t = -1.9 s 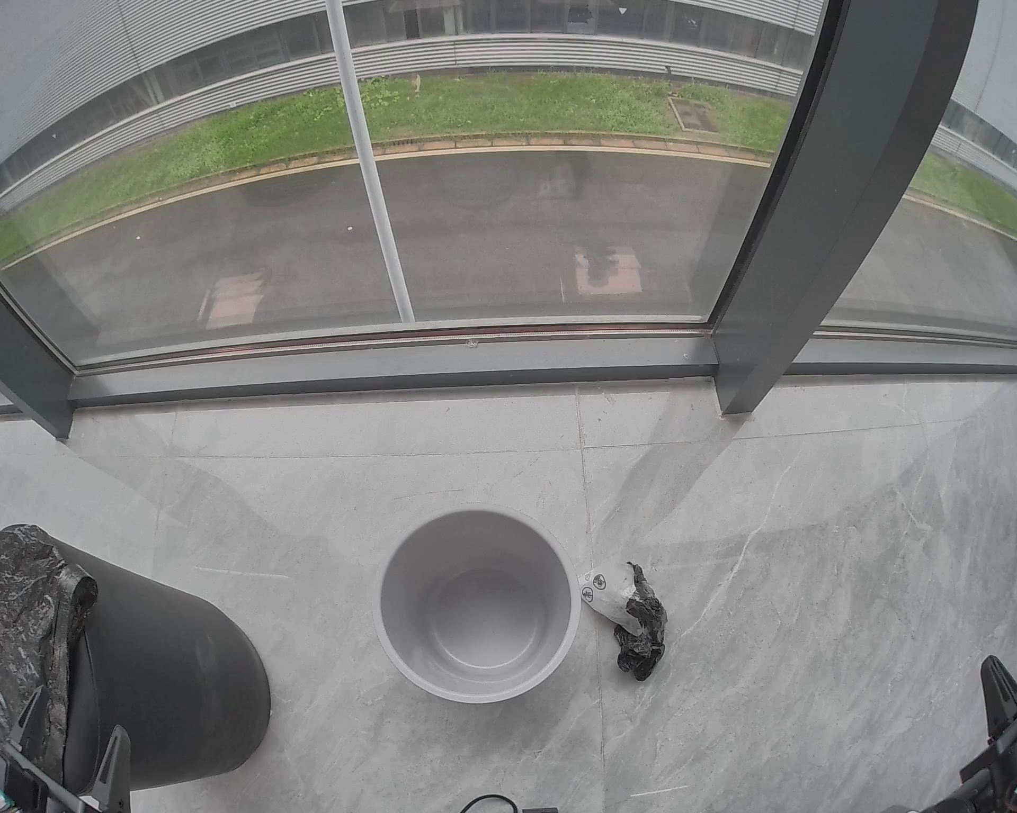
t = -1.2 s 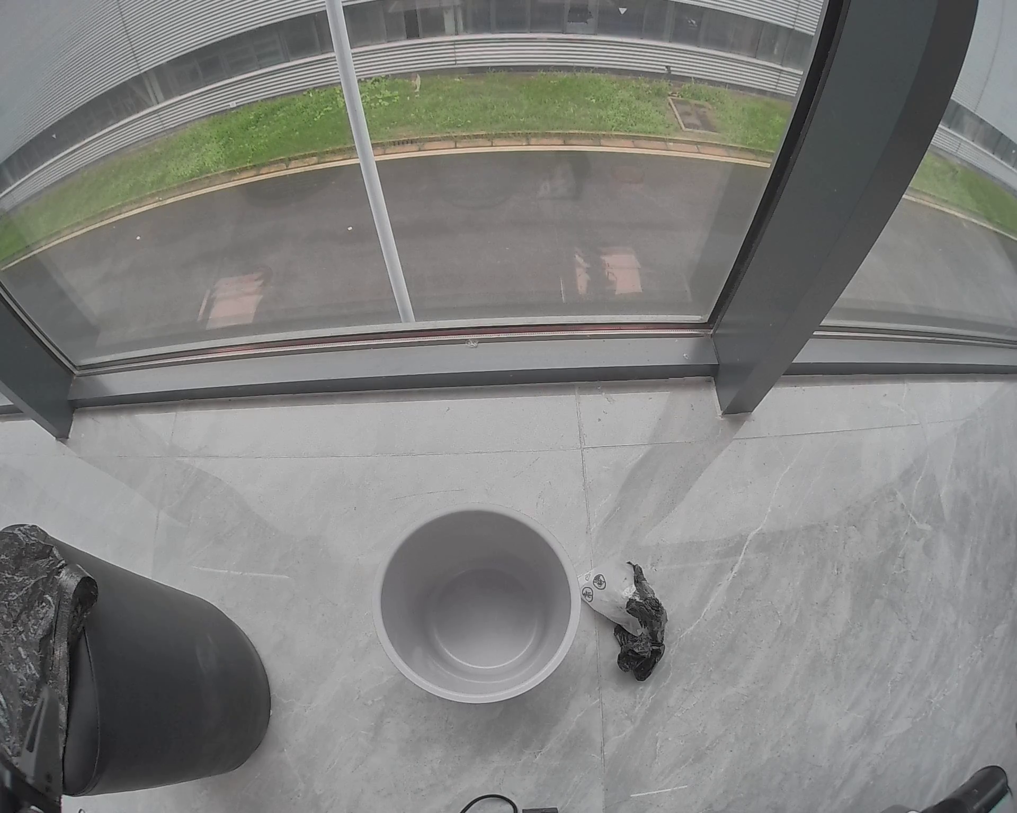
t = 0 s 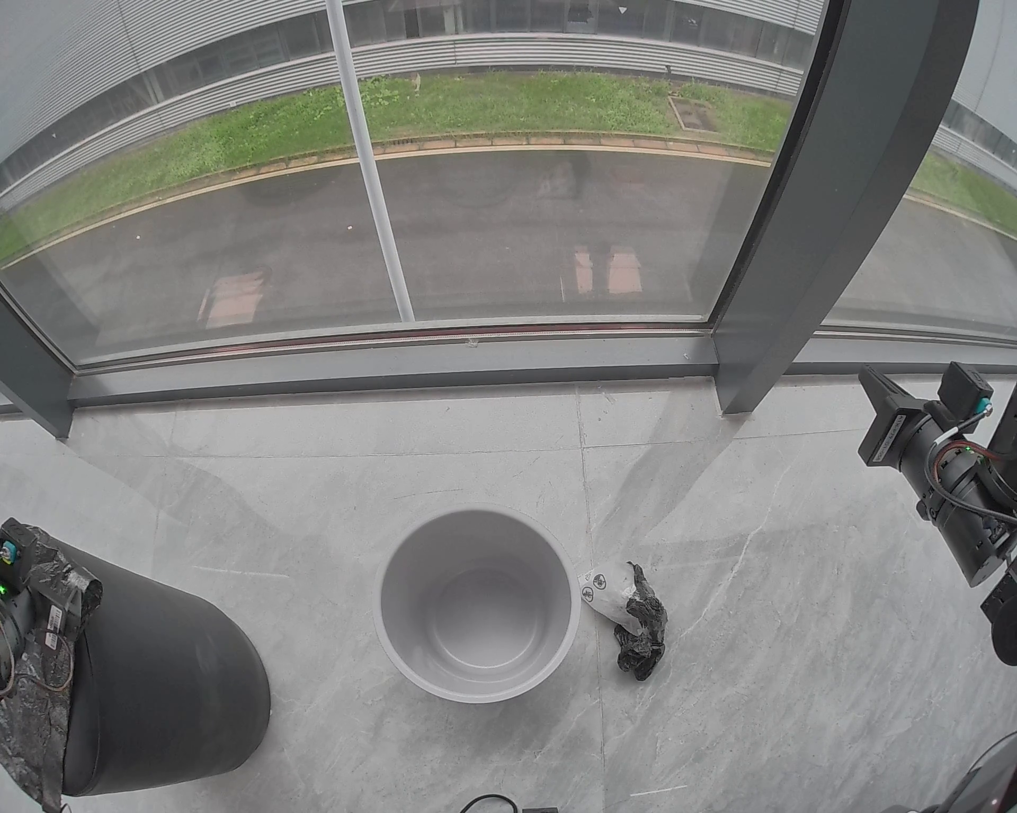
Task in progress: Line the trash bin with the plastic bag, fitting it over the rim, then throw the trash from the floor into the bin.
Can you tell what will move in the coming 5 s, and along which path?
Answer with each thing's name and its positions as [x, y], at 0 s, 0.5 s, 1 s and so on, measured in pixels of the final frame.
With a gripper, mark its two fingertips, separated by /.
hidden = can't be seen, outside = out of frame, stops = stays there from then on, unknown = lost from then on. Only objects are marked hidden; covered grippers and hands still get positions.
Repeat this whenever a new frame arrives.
black plastic bag: [37, 651] [38, 653] [38, 654] [38, 654] [36, 653] [35, 642] [83, 591] [289, 478] [389, 400] [454, 335] [460, 317]
robot's left gripper: [5, 537]/[76, 591] [16, 540]/[88, 592] [28, 575]/[101, 629] [23, 548]/[94, 595] [60, 570]/[70, 576] [83, 536]/[86, 535] [131, 460]/[131, 456] [309, 395]/[310, 390] [421, 278]/[424, 272] [425, 268]/[428, 262] [416, 256]/[419, 249]
robot's right gripper: [865, 370]/[868, 371] [853, 383]/[856, 384] [851, 386]/[854, 386] [849, 392]/[853, 392] [850, 394]/[853, 394] [852, 392]/[855, 393] [847, 396]/[849, 397] [773, 444]/[777, 444] [577, 563]/[634, 532] [519, 601]/[628, 542] [493, 562]/[592, 517]

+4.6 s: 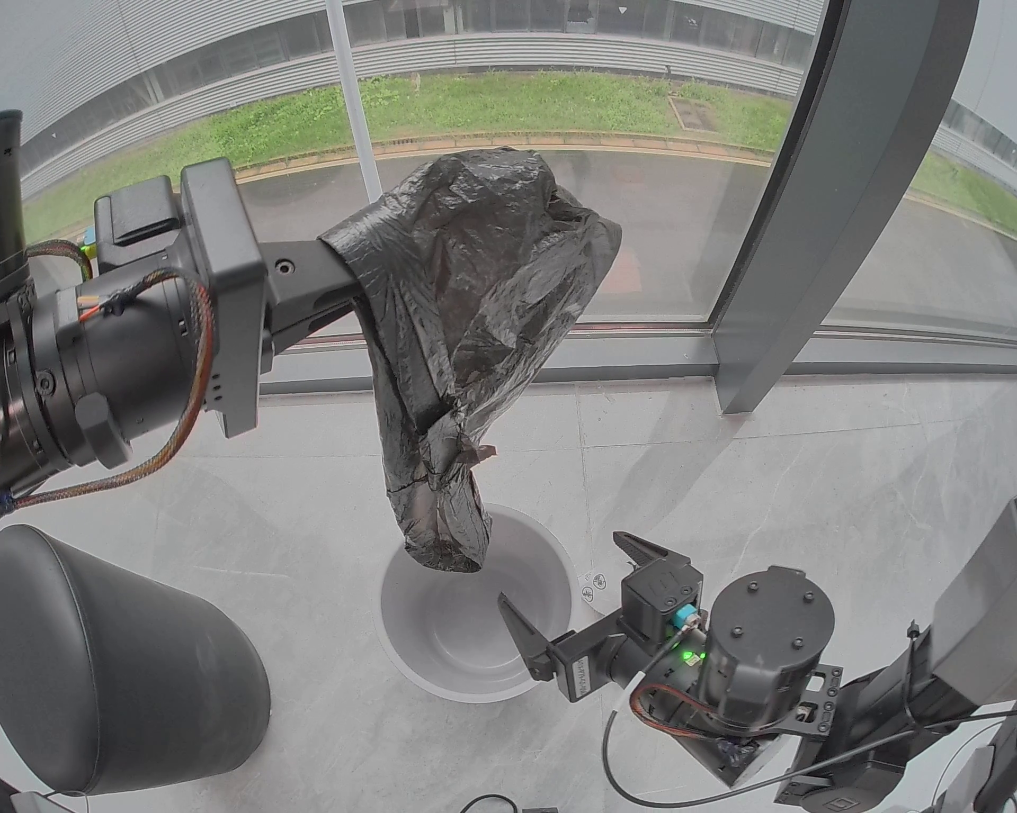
black plastic bag: [467, 322] [459, 315] [450, 308] [445, 314] [445, 313] [448, 333] [453, 458] [454, 552] [447, 601] [441, 651] [452, 646]
robot's left gripper: [425, 267]/[428, 260] [412, 253]/[415, 246] [396, 249]/[399, 242] [393, 253]/[395, 246] [387, 250]/[390, 243] [378, 265]/[381, 258] [372, 462]/[375, 459] [324, 564]/[327, 562] [289, 654]/[292, 654] [293, 690]/[295, 690] [328, 685]/[331, 684]
robot's right gripper: [507, 597]/[615, 539] [495, 551]/[590, 508] [482, 530]/[573, 492] [469, 517]/[566, 479] [477, 514]/[553, 484] [529, 541]/[534, 538] [597, 520]/[603, 518] [604, 566]/[609, 564] [587, 572]/[592, 571] [560, 620]/[565, 620] [548, 615]/[553, 615]

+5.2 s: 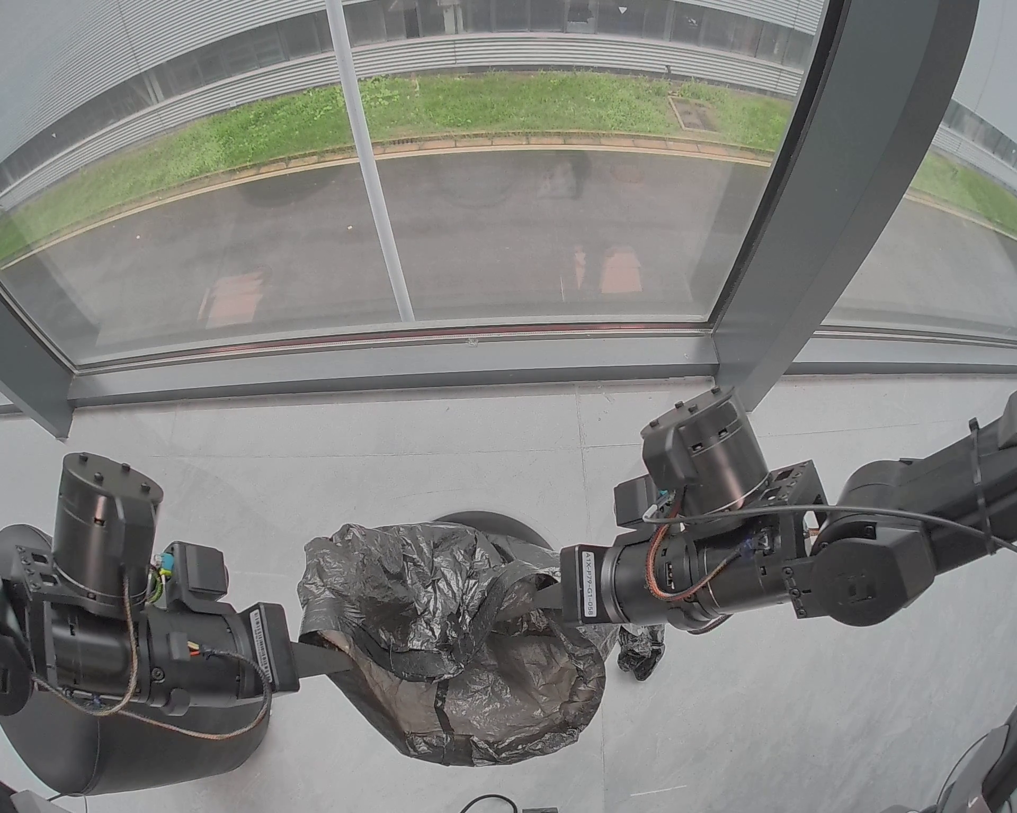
black plastic bag: [458, 638] [450, 621] [442, 604] [441, 600] [454, 613] [458, 624] [468, 624] [469, 618] stops
robot's left gripper: [347, 666]/[351, 665] [348, 622]/[351, 620] [340, 599]/[343, 597] [342, 579]/[345, 577] [369, 612]/[372, 611] [374, 645]/[377, 643] [379, 642]/[382, 641] [353, 625]/[356, 624] [359, 603]/[362, 602] [358, 596]/[361, 595] [354, 588]/[357, 587]
robot's right gripper: [539, 598]/[544, 598] [503, 556]/[507, 556] [471, 538]/[475, 539] [474, 549]/[478, 550] [516, 571]/[519, 572] [560, 616]/[564, 616] [589, 623]/[593, 623] [596, 614]/[600, 614] [600, 605]/[603, 605] [590, 589]/[593, 589] [589, 579]/[592, 579]

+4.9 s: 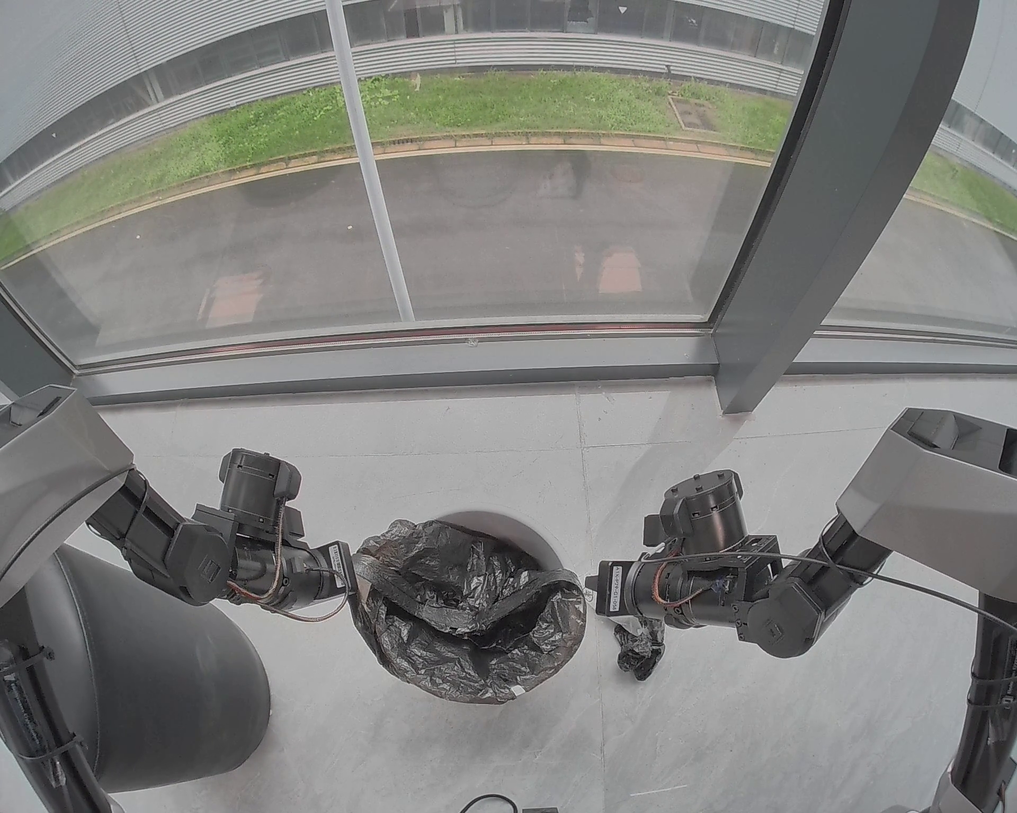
black plastic bag: [466, 613] [464, 612] [463, 611] [462, 610] [462, 610] [462, 608] [462, 602] [461, 596] [462, 592] [466, 592] [474, 593]
robot's left gripper: [355, 588]/[357, 587] [354, 586]/[357, 585] [353, 583]/[355, 582] [350, 580]/[353, 579] [350, 580]/[352, 579] [350, 580]/[353, 579] [351, 576]/[353, 575] [351, 572]/[354, 571] [350, 563]/[353, 562] [357, 561]/[360, 560] [367, 569]/[369, 568]
robot's right gripper: [588, 581]/[592, 581] [548, 568]/[609, 556] [471, 607]/[547, 554] [439, 632]/[506, 578] [445, 639]/[504, 584] [444, 617]/[506, 568] [458, 565]/[527, 519] [482, 511]/[558, 470] [484, 480]/[565, 445] [498, 488]/[575, 458] [509, 486]/[585, 459]

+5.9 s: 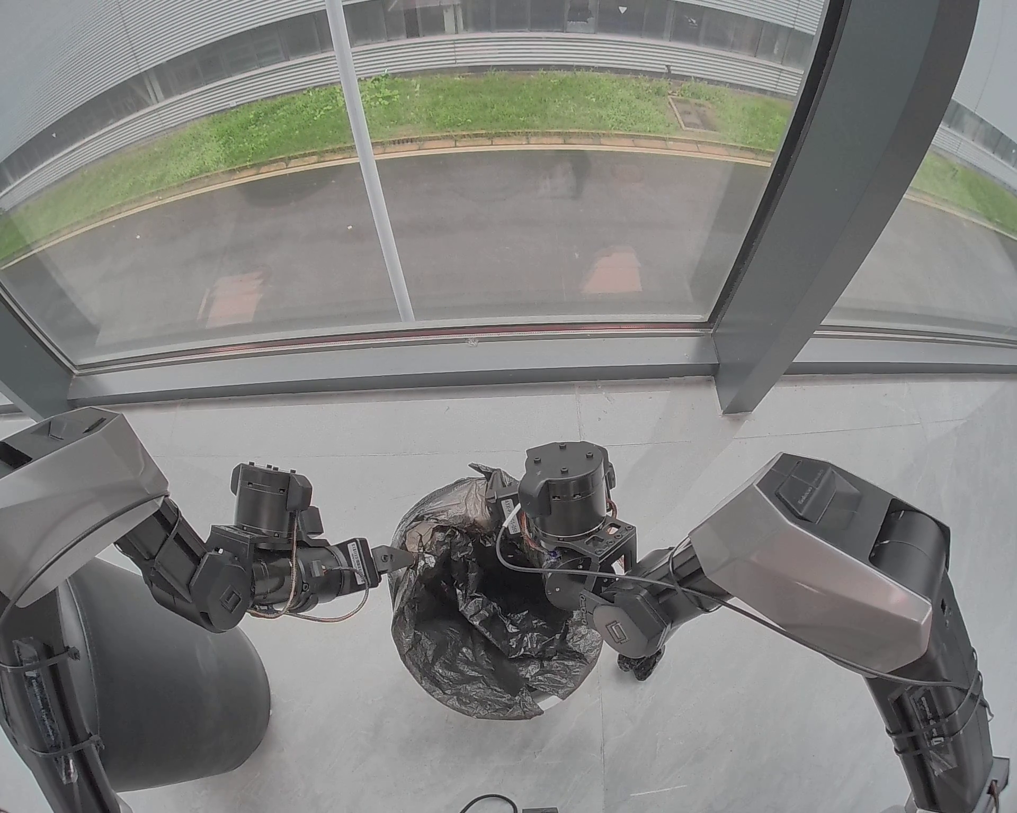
black plastic bag: [496, 599] [493, 615] stops
robot's left gripper: [350, 581]/[412, 562] [348, 584]/[410, 564] [348, 584]/[410, 563] [346, 587]/[407, 566] [347, 595]/[408, 574] [346, 598]/[407, 577] [344, 599]/[405, 578] [347, 593]/[407, 572] [342, 597]/[402, 574] [209, 534]/[282, 510] [65, 597]/[133, 598]
robot's right gripper: [501, 473]/[584, 452] [501, 514]/[581, 487] [467, 522]/[549, 492] [468, 543]/[545, 513] [471, 554]/[546, 525] [448, 585]/[527, 547] [431, 583]/[506, 549] [443, 584]/[514, 552] [453, 605]/[531, 568] [535, 542]/[637, 506] [637, 472]/[746, 443]

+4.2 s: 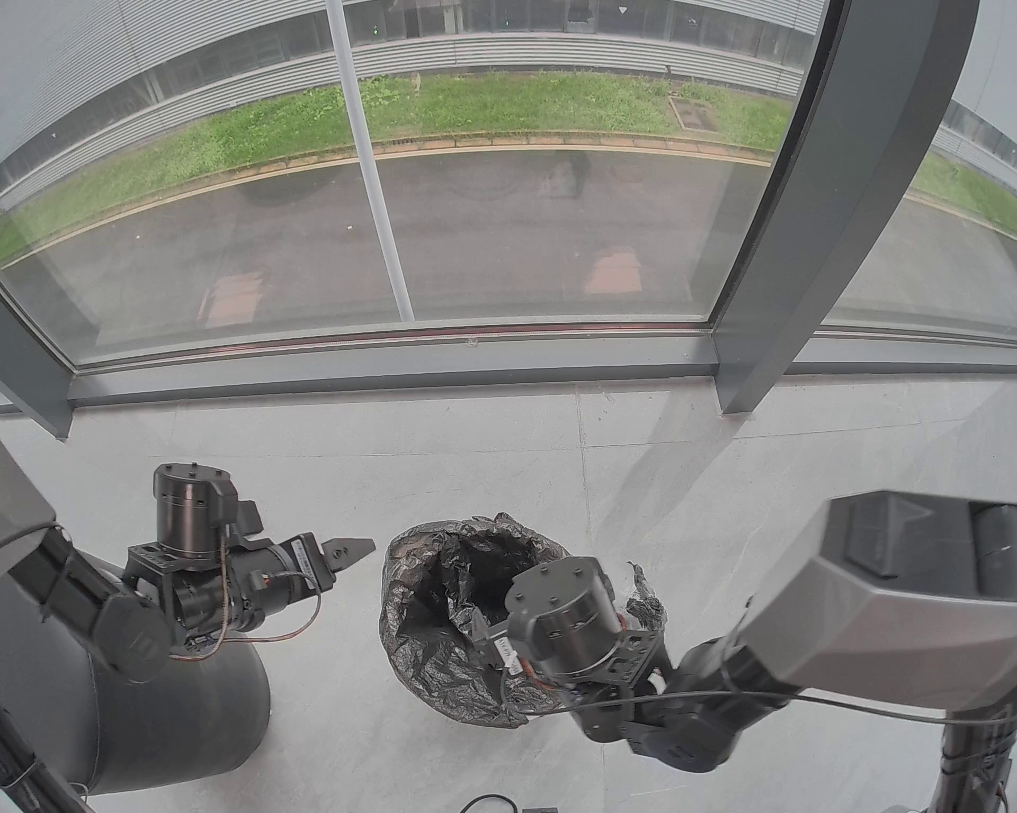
robot's left gripper: [311, 576]/[375, 550] [143, 540]/[216, 526] [41, 650]/[108, 660] [15, 696]/[79, 703] [32, 693]/[101, 717] [47, 694]/[121, 731] stops
robot's right gripper: [481, 610]/[568, 570] [573, 498]/[682, 465] [667, 468]/[774, 441] [702, 479]/[804, 453] [683, 469]/[787, 445] [611, 398]/[724, 383] [580, 425]/[683, 407] [605, 464]/[684, 451] [592, 489]/[661, 472] [585, 502]/[648, 485] [585, 525]/[645, 506]

